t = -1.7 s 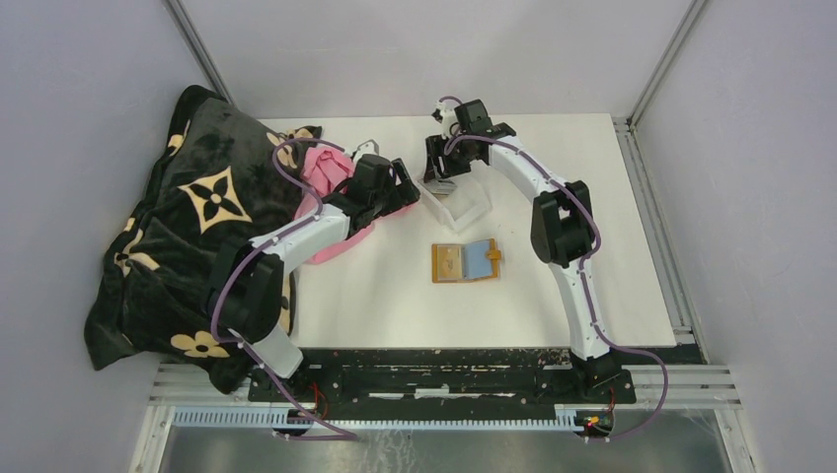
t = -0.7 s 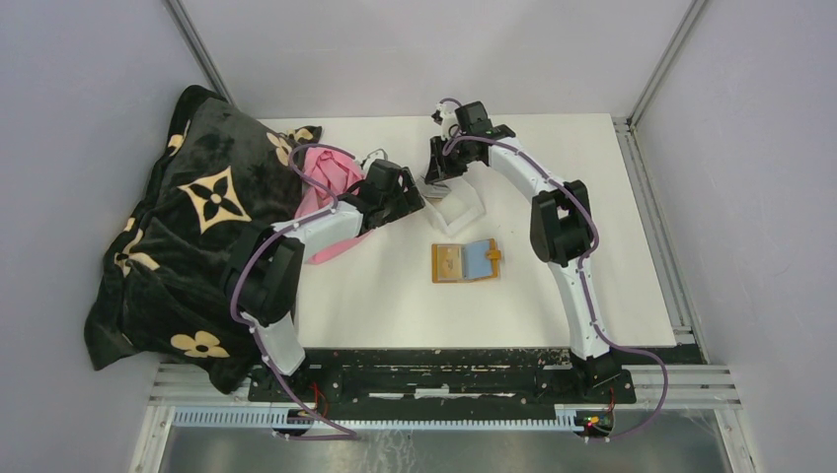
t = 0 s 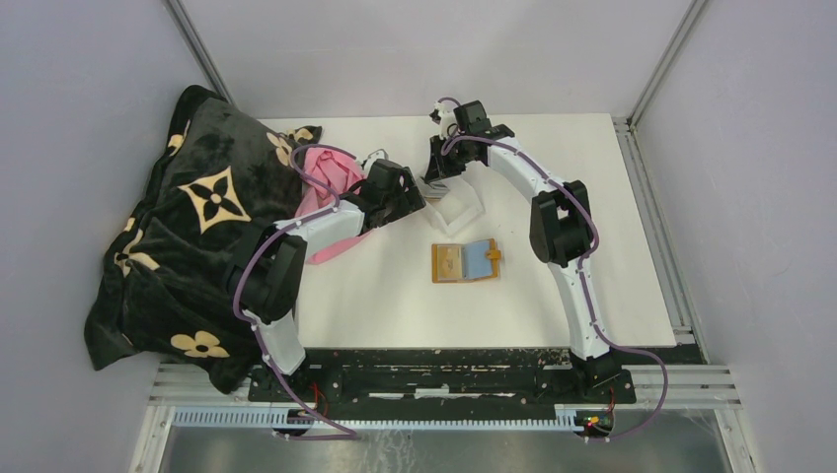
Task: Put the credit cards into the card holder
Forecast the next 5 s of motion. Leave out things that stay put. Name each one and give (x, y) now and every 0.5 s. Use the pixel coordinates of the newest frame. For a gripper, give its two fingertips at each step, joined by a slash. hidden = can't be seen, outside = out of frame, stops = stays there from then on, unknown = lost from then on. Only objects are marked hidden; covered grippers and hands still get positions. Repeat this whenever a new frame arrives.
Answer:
silver credit card: (437, 188) (437, 188) (437, 187) (437, 186) (437, 184) (442, 183) (447, 180) (451, 181) (453, 190) (452, 213) (450, 234)
robot's left gripper: (397, 213)/(423, 202) (398, 213)/(423, 202) (398, 213)/(423, 201) (398, 213)/(424, 201) (398, 213)/(424, 201) (398, 212)/(423, 201) (398, 212)/(422, 200) (394, 209)/(419, 198) (398, 199)/(424, 191) (422, 200)/(444, 201) (431, 222)/(447, 226)
robot's right gripper: (425, 181)/(428, 180) (426, 182)/(429, 181) (427, 181)/(428, 181) (428, 181)/(428, 181) (435, 175)/(435, 175) (442, 173)/(442, 173) (449, 170)/(449, 170) (454, 171)/(454, 171) (459, 175)/(459, 175) (461, 202)/(461, 202) (459, 221)/(459, 221)

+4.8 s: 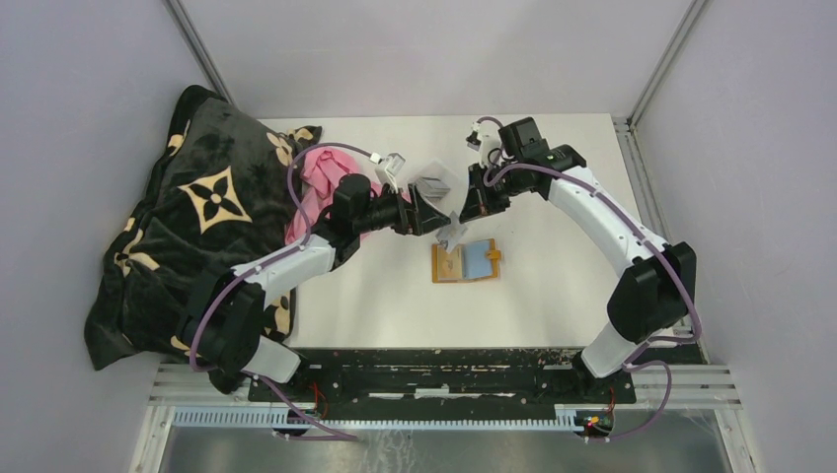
silver credit card: (451, 233) (449, 238) (446, 243) (442, 249) (440, 252) (452, 260) (453, 257) (455, 255) stops
robot's left gripper: (431, 216)/(449, 220) (435, 230)/(446, 234) (439, 235)/(443, 237) (441, 241)/(441, 241) (435, 251)/(435, 251) (453, 258)/(453, 258) (454, 255)/(454, 255) (453, 251)/(453, 251) (459, 252)/(459, 252) stops
robot's right gripper: (460, 219)/(460, 219) (457, 222)/(457, 222) (456, 220)/(456, 220) (456, 218)/(457, 219) (483, 220)/(493, 221) (497, 243)/(497, 243) (489, 251)/(489, 251) (488, 256)/(488, 256) (493, 259)/(493, 259) stops

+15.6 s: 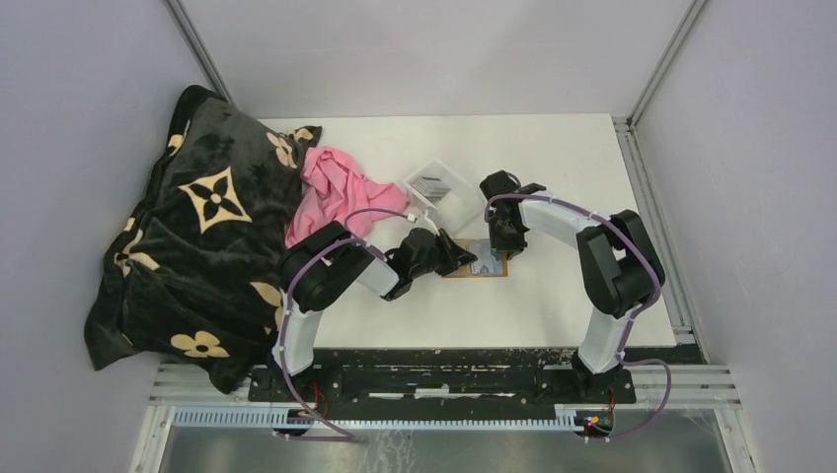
robot's left gripper: (476, 258)/(476, 258) (477, 258)/(477, 258) (478, 258)/(478, 258) (481, 258)/(481, 258) (484, 258)/(486, 257) (480, 260)/(486, 258) (470, 262)/(481, 259) (456, 260)/(470, 257) (453, 261)/(457, 260) (450, 260)/(450, 260) (461, 260)/(461, 260)

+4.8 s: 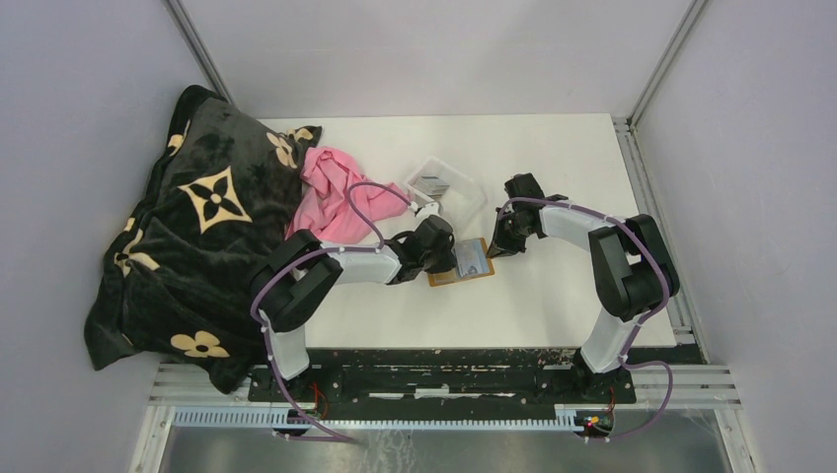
robot's left gripper: (455, 261)/(455, 261) (461, 260)/(461, 260) (443, 253)/(445, 252) (412, 219)/(430, 215) (383, 208)/(402, 200) (395, 218)/(408, 212) (404, 210)/(416, 204) (406, 207)/(417, 201) stops
robot's right gripper: (489, 254)/(491, 255) (490, 254)/(491, 255) (492, 249)/(500, 251) (458, 182)/(472, 182) (431, 148)/(444, 144) (424, 169)/(436, 165) (423, 183)/(435, 178) (421, 182)/(430, 179) stops

